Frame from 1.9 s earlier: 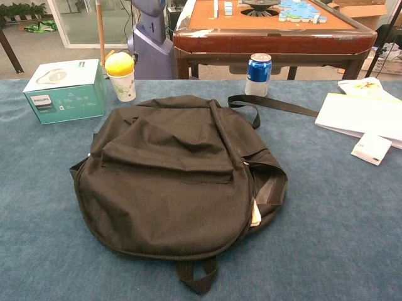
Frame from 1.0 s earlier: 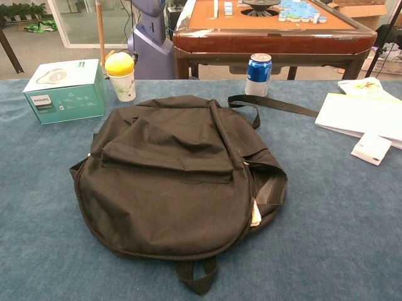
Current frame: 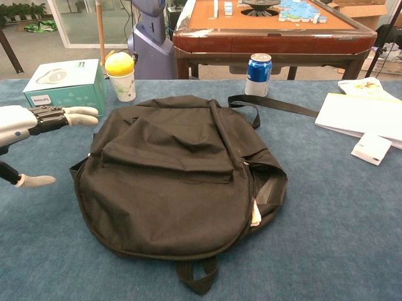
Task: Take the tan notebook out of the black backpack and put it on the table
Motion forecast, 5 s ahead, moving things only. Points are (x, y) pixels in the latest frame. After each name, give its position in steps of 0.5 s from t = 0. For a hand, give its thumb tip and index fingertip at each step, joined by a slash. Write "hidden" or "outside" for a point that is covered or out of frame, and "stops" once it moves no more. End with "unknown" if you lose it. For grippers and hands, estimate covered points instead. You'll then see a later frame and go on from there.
black backpack: (178, 178) (180, 178) (181, 178) (179, 175) (177, 173) (176, 163) (172, 158) stops
tan spiral notebook: (209, 187) (209, 187) (209, 187) (209, 187) (209, 189) (208, 189) (204, 189) stops
left robot hand: (55, 180)/(97, 122) (84, 192)/(129, 136) (110, 194)/(154, 157) (108, 168)/(144, 164) (110, 133)/(133, 130) (108, 98)/(124, 99) (107, 85)/(121, 89) stops
right robot hand: outside outside outside outside outside outside (401, 174)/(349, 105) (336, 197)/(279, 137) (274, 219)/(220, 165) (249, 231)/(201, 178) (237, 239)/(190, 187)

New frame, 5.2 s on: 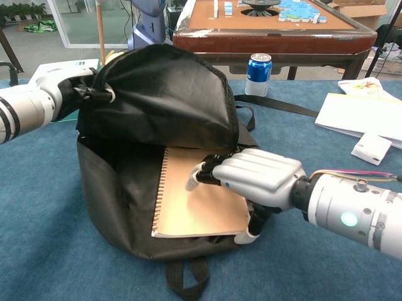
black backpack: (170, 158) (166, 154) (164, 151) (164, 150) (164, 148) (164, 147) (163, 147) stops
tan spiral notebook: (201, 189) (197, 178) (192, 167) (188, 157) (184, 148) (188, 138) (210, 126) (282, 80) (352, 108) (354, 145) (324, 140)
left robot hand: (106, 84)/(119, 88) (101, 83)/(115, 86) (99, 82)/(113, 85) (98, 79)/(111, 83) (97, 77)/(111, 81) (97, 75)/(111, 79) (95, 73)/(109, 78) (91, 74)/(105, 78) (89, 76)/(103, 80) (87, 79)/(102, 82) (88, 79)/(103, 80)
right robot hand: (235, 241)/(188, 189) (226, 225)/(186, 179) (217, 203)/(187, 172) (208, 181)/(191, 171) (199, 158)/(192, 157) (205, 123)/(198, 122) (234, 58)/(221, 60) (330, 4)/(317, 4) (398, 34)/(395, 34) (370, 70)/(356, 77) (361, 70)/(342, 40)

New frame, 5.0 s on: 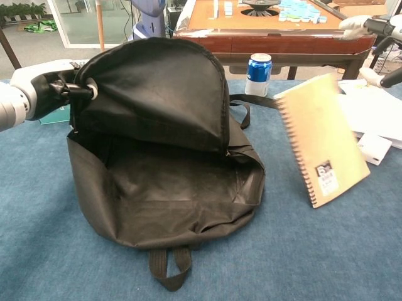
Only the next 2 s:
black backpack: (161, 149) (160, 157) (160, 172) stops
tan spiral notebook: (322, 139) (298, 155) (293, 159) stops
left robot hand: (89, 79)/(103, 80) (105, 89)/(112, 61) (85, 110)/(95, 68) (41, 120)/(58, 77) outside
right robot hand: (361, 70)/(341, 38) (379, 40)/(382, 6) outside outside outside

